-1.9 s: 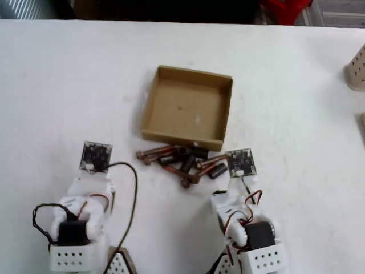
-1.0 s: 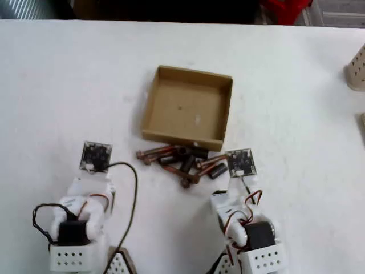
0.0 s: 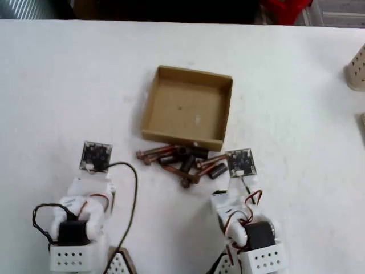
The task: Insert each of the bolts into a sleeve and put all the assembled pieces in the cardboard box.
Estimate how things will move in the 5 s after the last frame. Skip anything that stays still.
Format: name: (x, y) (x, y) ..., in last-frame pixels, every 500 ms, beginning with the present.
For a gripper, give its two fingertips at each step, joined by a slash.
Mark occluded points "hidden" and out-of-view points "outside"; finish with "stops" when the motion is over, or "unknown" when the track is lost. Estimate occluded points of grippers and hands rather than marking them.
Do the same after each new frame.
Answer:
left gripper: (100, 171)/(106, 172) (104, 169)/(109, 170) (98, 152)/(111, 152) (109, 149)/(124, 153) (112, 155)/(126, 158) stops
right gripper: (229, 178)/(235, 176) (236, 176)/(241, 176) (236, 176)/(242, 176) (224, 180)/(230, 178) (221, 167)/(237, 162) (220, 162)/(241, 149) (220, 176)/(224, 154) (217, 178)/(219, 158) (215, 180)/(216, 161) (216, 179)/(217, 162) (216, 177)/(219, 164)

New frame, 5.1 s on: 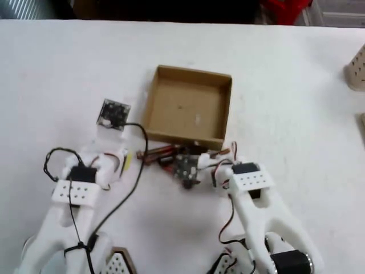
rusty bolt: (156, 151) (156, 151) (156, 150) (156, 148) (156, 147) (156, 147) (155, 144) (155, 144) (155, 144) (154, 143) (153, 142)
left gripper: (115, 156)/(128, 160) (138, 154)/(152, 160) (142, 151)/(157, 157) (134, 149)/(148, 153) (135, 149)/(147, 153) (140, 145)/(152, 150) (144, 138)/(155, 145) (145, 141)/(157, 149) (146, 144)/(159, 154) (146, 142)/(156, 151) (145, 139)/(154, 148)

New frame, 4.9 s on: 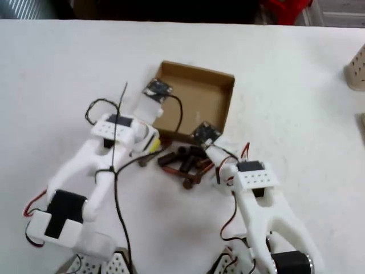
cardboard box: (189, 104) (190, 103) (187, 95) stops
rusty bolt: (153, 143) (151, 141) (144, 140) (112, 145) (76, 145) (80, 144) (82, 145) (83, 145) (84, 147) (86, 148) hidden
left gripper: (145, 140)/(154, 148) (145, 138)/(152, 146) (140, 139)/(146, 147) (110, 147)/(117, 151) (72, 145)/(83, 143) (79, 144)/(96, 137) (80, 145)/(93, 146) (82, 147)/(91, 152) (84, 148)/(91, 154) (86, 149)/(90, 156) (107, 139)/(112, 145)

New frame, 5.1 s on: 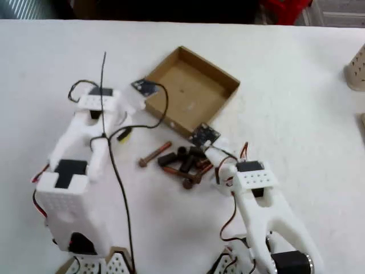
rusty bolt: hidden hidden hidden hidden (106, 132) (102, 132) (101, 134) (99, 142) stops
left gripper: (113, 136)/(120, 141) (115, 122)/(123, 128) (116, 122)/(124, 128) (113, 115)/(121, 120) (105, 119)/(113, 121) (98, 121)/(106, 122) (98, 124)/(105, 125) (96, 133)/(104, 133) stops
right gripper: (216, 174)/(225, 166) (216, 174)/(225, 166) (216, 174)/(225, 166) (216, 174)/(225, 166) (216, 174)/(225, 166) (216, 174)/(225, 166) (216, 174)/(225, 166) (216, 174)/(225, 166) (216, 174)/(225, 166) (216, 174)/(225, 166) (207, 169)/(216, 162)

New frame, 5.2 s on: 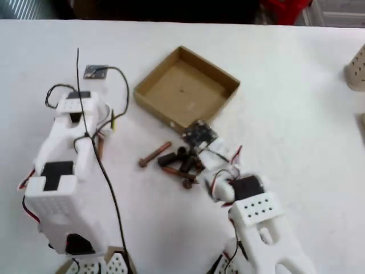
rusty bolt: (101, 144) (101, 144) (101, 144) (100, 144) (99, 144) (99, 144) (101, 143) (101, 141) hidden hidden (137, 116)
black sleeve: hidden hidden (152, 148) (153, 151) (150, 154) (146, 163) (146, 162) (146, 159) stops
left gripper: (98, 135)/(106, 136) (98, 135)/(106, 136) (98, 135)/(106, 136) (97, 135)/(105, 136) (96, 136)/(104, 136) (96, 136)/(104, 136) (97, 134)/(105, 135) (97, 121)/(105, 121) (103, 105)/(112, 105) (121, 111)/(130, 111) (134, 116)/(142, 117)
right gripper: (201, 166)/(210, 159) (160, 154)/(169, 147) (148, 152)/(157, 145) (148, 155)/(158, 149) (145, 158)/(155, 153) (141, 166)/(152, 161) (141, 166)/(152, 159) (141, 163)/(152, 156) (141, 163)/(152, 156) stops

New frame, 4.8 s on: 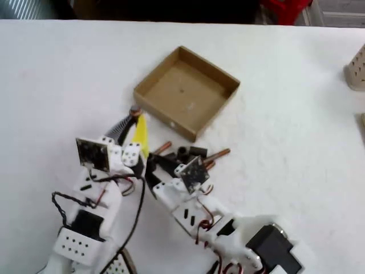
rusty bolt: (136, 114) (140, 119) (144, 124) (148, 129) (147, 127) stops
left gripper: (132, 114)/(141, 115) (136, 119)/(145, 120) (140, 125)/(149, 125) (144, 130)/(153, 131) (143, 128)/(152, 129) stops
right gripper: (144, 162)/(154, 155) (144, 162)/(155, 155) (145, 161)/(155, 155) (145, 161)/(156, 155) (146, 158)/(156, 152) (147, 156)/(157, 149) (148, 153)/(158, 147) (147, 153)/(158, 147) (146, 155)/(156, 148) stops

